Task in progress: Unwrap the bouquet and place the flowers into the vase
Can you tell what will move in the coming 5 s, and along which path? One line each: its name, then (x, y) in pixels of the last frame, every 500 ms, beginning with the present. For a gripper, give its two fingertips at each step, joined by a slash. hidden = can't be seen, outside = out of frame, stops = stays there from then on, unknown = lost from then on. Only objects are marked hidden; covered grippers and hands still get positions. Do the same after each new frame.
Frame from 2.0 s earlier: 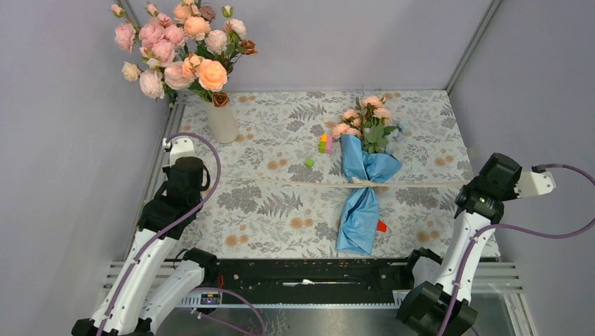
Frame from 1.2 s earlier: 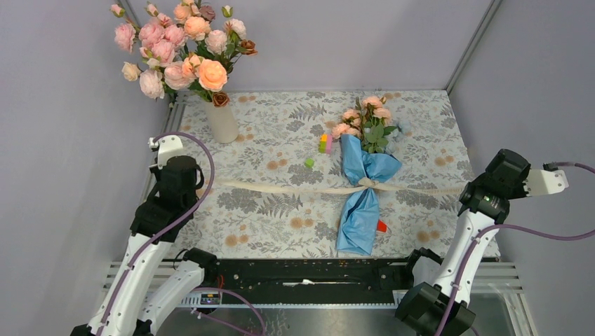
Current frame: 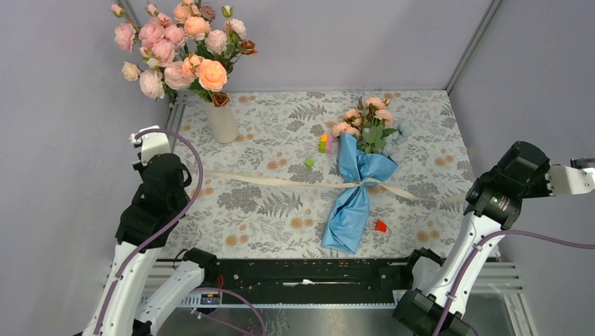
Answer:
cream ribbon: (333, 186) (331, 198) (331, 198) (331, 198) (331, 198) (331, 198) (331, 197) (331, 196) stops
robot's left gripper: (153, 164)/(154, 164) (173, 177)/(203, 172) (249, 180)/(273, 185) (312, 196)/(332, 206) (340, 186)/(356, 194) (345, 186)/(357, 192) (349, 186)/(351, 187) (347, 186)/(349, 187) (344, 188)/(344, 188) (336, 187)/(340, 189) (324, 188)/(336, 194)
robot's right gripper: (542, 180)/(542, 180) (490, 170)/(500, 199) (414, 166)/(428, 184) (374, 182)/(390, 193) (369, 183)/(383, 193) (368, 182)/(377, 190) (373, 183)/(374, 183) (377, 181)/(377, 181) (378, 182)/(378, 182) (374, 182)/(375, 182) (356, 182)/(360, 182)

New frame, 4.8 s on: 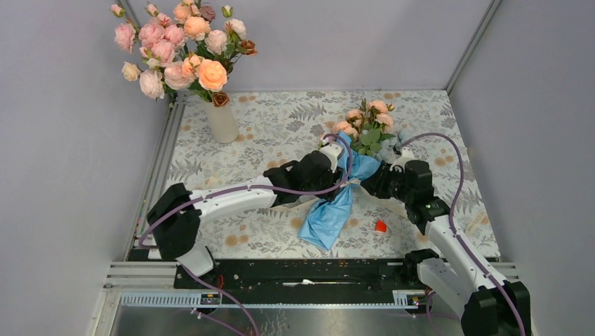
robot's left gripper: (328, 185)/(339, 191) (306, 215)/(319, 219) (304, 220)/(316, 223) (305, 222)/(312, 223) (308, 223)/(309, 223) (307, 223)/(307, 223) (305, 224)/(305, 224) (304, 223)/(304, 223) (305, 223)/(305, 223) (300, 225)/(300, 225) (291, 219)/(301, 220)
robot's right gripper: (361, 182)/(365, 183) (349, 185)/(355, 185) (347, 185)/(354, 185) (347, 182)/(354, 182) (345, 181)/(349, 181) (347, 179)/(347, 179) (352, 181)/(352, 181) (356, 181)/(356, 181) (361, 184)/(361, 184) (366, 182)/(369, 183) (356, 186)/(364, 186)

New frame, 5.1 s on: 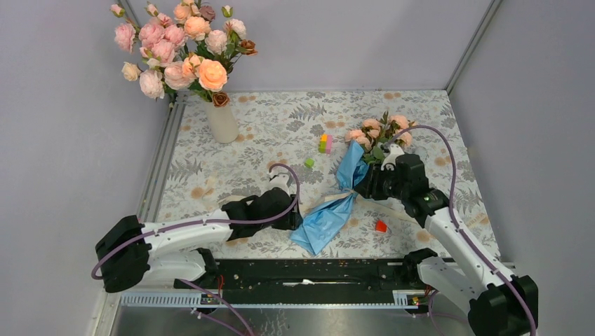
robot's left gripper: (290, 218)/(302, 220) (296, 216)/(311, 220) (303, 216)/(311, 218) (306, 219)/(307, 219) (309, 218)/(309, 218) (305, 221)/(305, 221) stops
robot's right gripper: (354, 188)/(362, 187) (348, 186)/(354, 185) (349, 190)/(353, 189) (350, 190)/(350, 189) (357, 187)/(357, 187) (362, 186)/(362, 186) (352, 189)/(354, 188) (351, 188)/(353, 188) (347, 181)/(349, 181) (351, 184)/(353, 184) (350, 192)/(353, 191)

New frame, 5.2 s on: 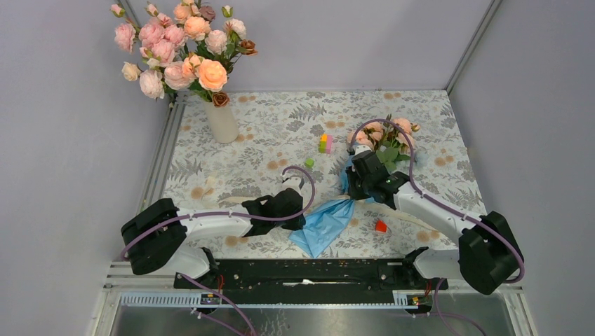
robot's left gripper: (304, 221)/(304, 221) (304, 221)/(304, 221) (304, 221)/(304, 221) (304, 221)/(304, 221) (303, 221)/(303, 221) (299, 221)/(302, 221) (304, 199)/(323, 203) (335, 204)/(349, 206) (334, 202)/(350, 210) (333, 202)/(343, 213) (334, 208)/(339, 214)
robot's right gripper: (349, 192)/(353, 191) (350, 193)/(353, 193) (351, 191)/(351, 191) (353, 186)/(353, 186) (353, 176)/(353, 176) (352, 171)/(352, 171) (345, 177)/(359, 176) (364, 182)/(385, 183) (352, 206)/(372, 204) (344, 207)/(358, 205) (348, 206)/(353, 206)

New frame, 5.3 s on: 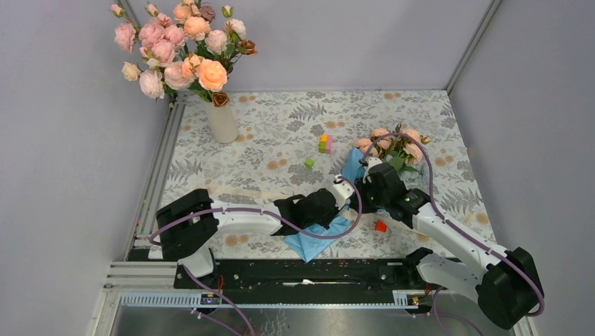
robot's left gripper: (335, 210)/(337, 212) (333, 206)/(333, 206) (322, 189)/(322, 189) (310, 193)/(314, 194) (314, 184)/(330, 197) (331, 191)/(345, 210) (334, 191)/(343, 202) (335, 199)/(337, 201) (329, 199)/(329, 199) (325, 197)/(327, 199) (350, 204)/(356, 216)
robot's right gripper: (351, 205)/(351, 205) (368, 197)/(368, 197) (392, 202)/(392, 202) (391, 205)/(406, 210) (366, 192)/(390, 192) (349, 192)/(372, 187) (348, 189)/(366, 185) (352, 190)/(359, 189) (364, 186)/(364, 186) (409, 188)/(409, 188) (414, 195)/(414, 195)

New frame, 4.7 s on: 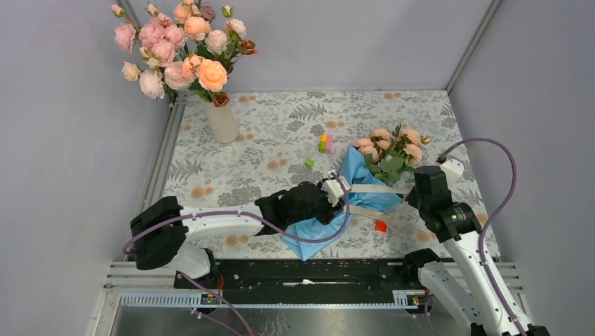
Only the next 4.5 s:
robot's left gripper: (337, 199)/(343, 209) (353, 205)/(359, 220) (351, 202)/(354, 209) (351, 201)/(351, 201) (330, 184)/(330, 184) (294, 183)/(294, 183) (278, 189)/(282, 186) (277, 179)/(295, 181) (327, 189)/(340, 205) (328, 194)/(338, 209)
robot's right gripper: (416, 193)/(416, 193) (413, 195)/(413, 195) (410, 196)/(410, 196) (411, 195)/(411, 195) (419, 199)/(419, 199) (425, 214)/(425, 214) (428, 209)/(435, 219) (396, 182)/(419, 193) (353, 188)/(370, 190) (344, 190)/(356, 190)

